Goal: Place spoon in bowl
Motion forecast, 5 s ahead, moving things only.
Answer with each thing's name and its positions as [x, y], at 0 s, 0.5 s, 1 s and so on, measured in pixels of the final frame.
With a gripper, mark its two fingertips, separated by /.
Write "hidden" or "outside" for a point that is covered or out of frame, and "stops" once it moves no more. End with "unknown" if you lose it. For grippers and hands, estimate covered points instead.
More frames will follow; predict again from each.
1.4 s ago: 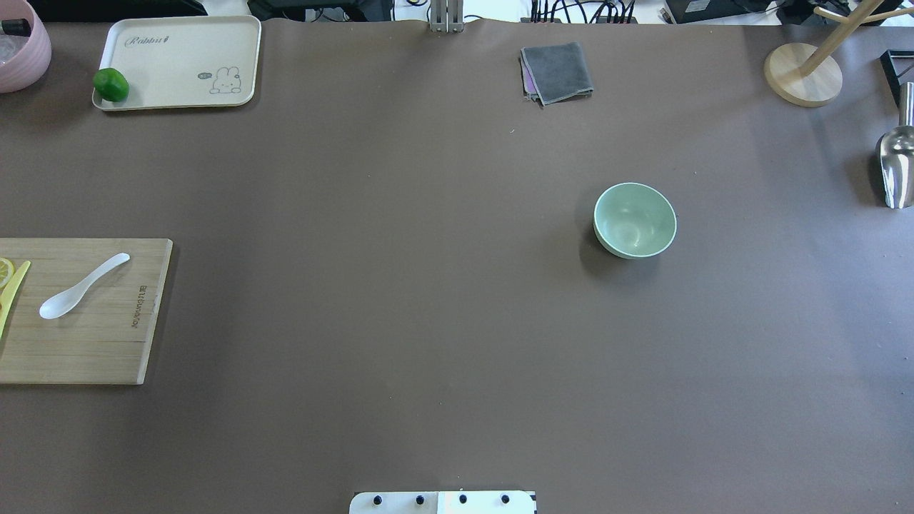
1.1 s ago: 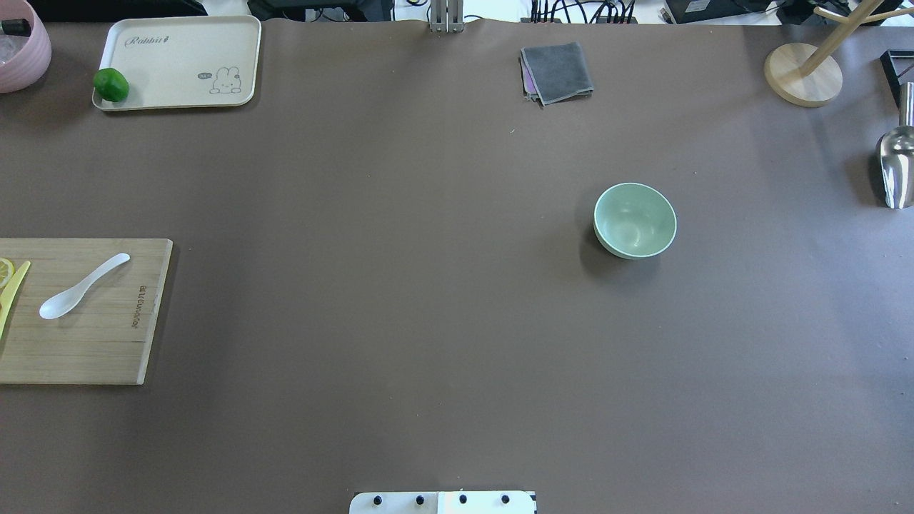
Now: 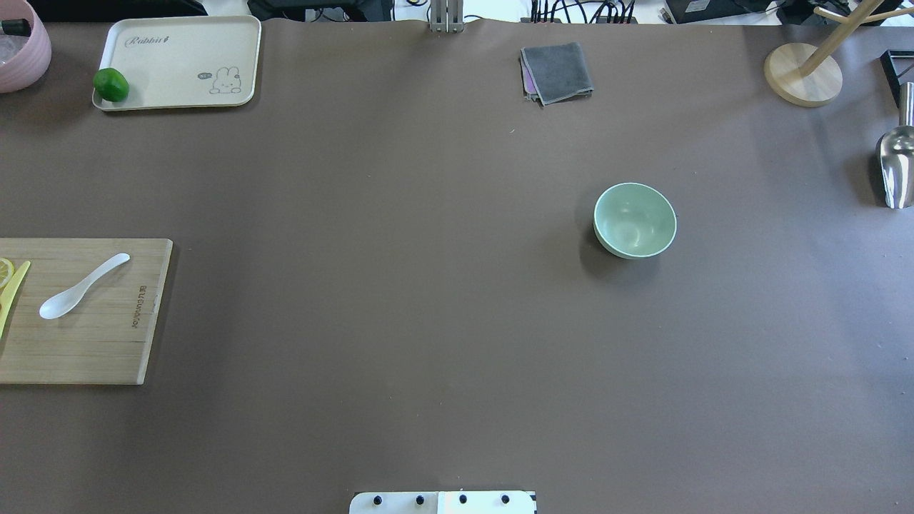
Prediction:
mint green bowl: [634, 220] [634, 220] [634, 220] [634, 220] [634, 220] [634, 220] [634, 220] [634, 220] [634, 220] [619, 218] [549, 207]
robot's left gripper: outside outside outside outside outside outside outside outside/[3, 164] stops
robot's right gripper: outside outside outside outside outside [866, 174]/[909, 161] [730, 172]/[776, 164] [663, 206]/[709, 201] [645, 227]/[687, 221] [648, 226]/[661, 225] [593, 200]/[596, 200]

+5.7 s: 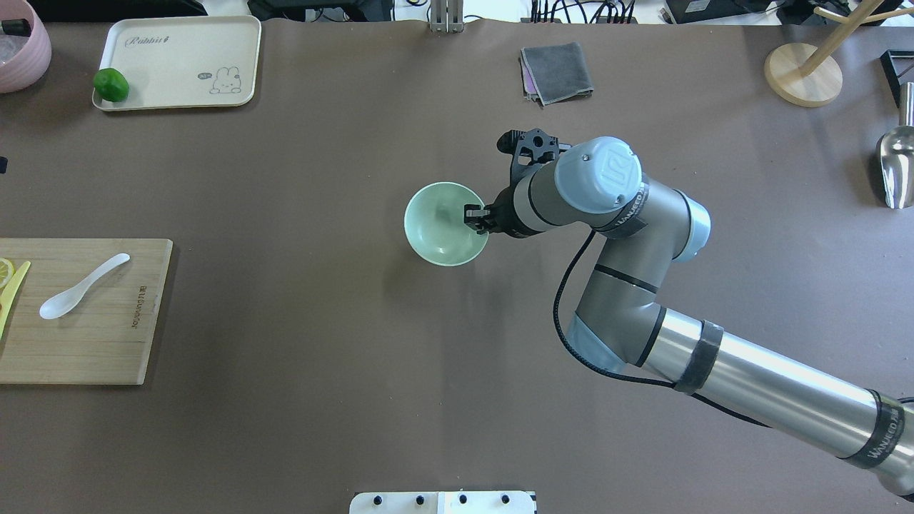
mint green bowl: [446, 223] [429, 230] [422, 230] stops
robot's left gripper: outside/[2, 166] outside/[4, 166] outside/[28, 169] [64, 194]/[102, 213] [63, 213]/[98, 240] [66, 240]/[96, 269] [70, 246]/[99, 276] [80, 251]/[107, 282] [86, 256]/[110, 283] [97, 274]/[105, 284] [97, 280]/[99, 282]
robot's right gripper: [482, 227]/[484, 227] [465, 236]/[467, 236] [447, 224]/[472, 227] [458, 193]/[507, 199] [517, 184]/[565, 188] [551, 178]/[597, 181] [559, 176]/[605, 179] [556, 175]/[602, 178] [551, 178]/[597, 181] [543, 186]/[590, 189] [541, 189]/[588, 191]

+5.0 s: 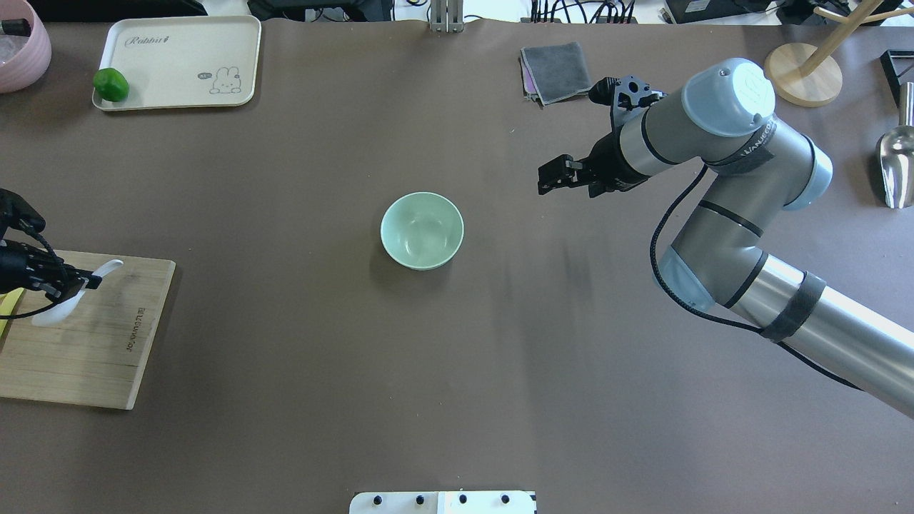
white spoon: [74, 296] [112, 258] [219, 219] [335, 179] [376, 188] [414, 200] [430, 224] stops
robot's left gripper: [97, 280]/[99, 282] [130, 245]/[133, 247] [225, 173]/[228, 174] [340, 158]/[343, 158] [417, 167]/[421, 166] [423, 179]/[427, 179] [405, 195]/[429, 194] [340, 159]/[393, 161] [202, 115]/[256, 123] [34, 116]/[86, 123] outside
robot's right gripper: [541, 189]/[588, 191] [539, 190]/[585, 192] [540, 191]/[586, 192] [546, 187]/[592, 189] [586, 174]/[631, 176] [596, 173]/[641, 175] [597, 171]/[642, 172] [637, 146]/[681, 149] [750, 143]/[791, 146] [789, 170]/[832, 170] [823, 166]/[871, 167]

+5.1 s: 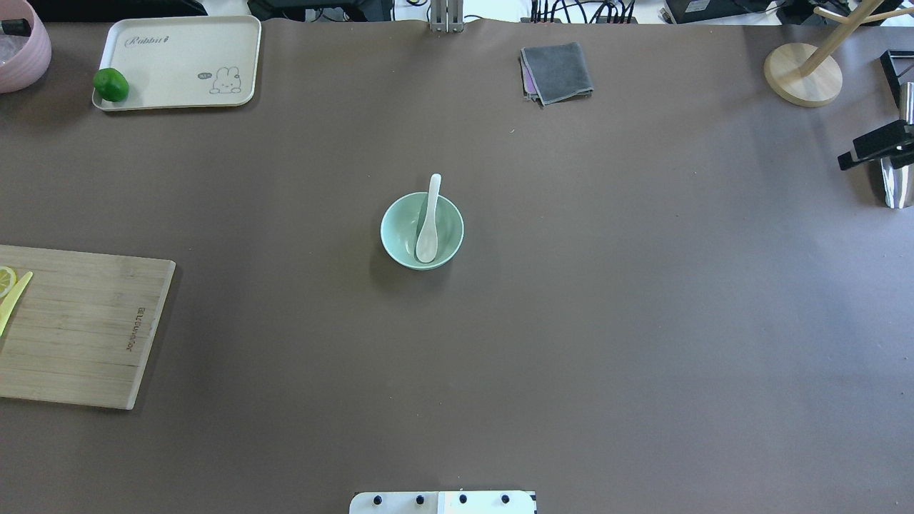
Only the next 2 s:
robot's right gripper: [844, 164]/[893, 162] outside outside outside outside

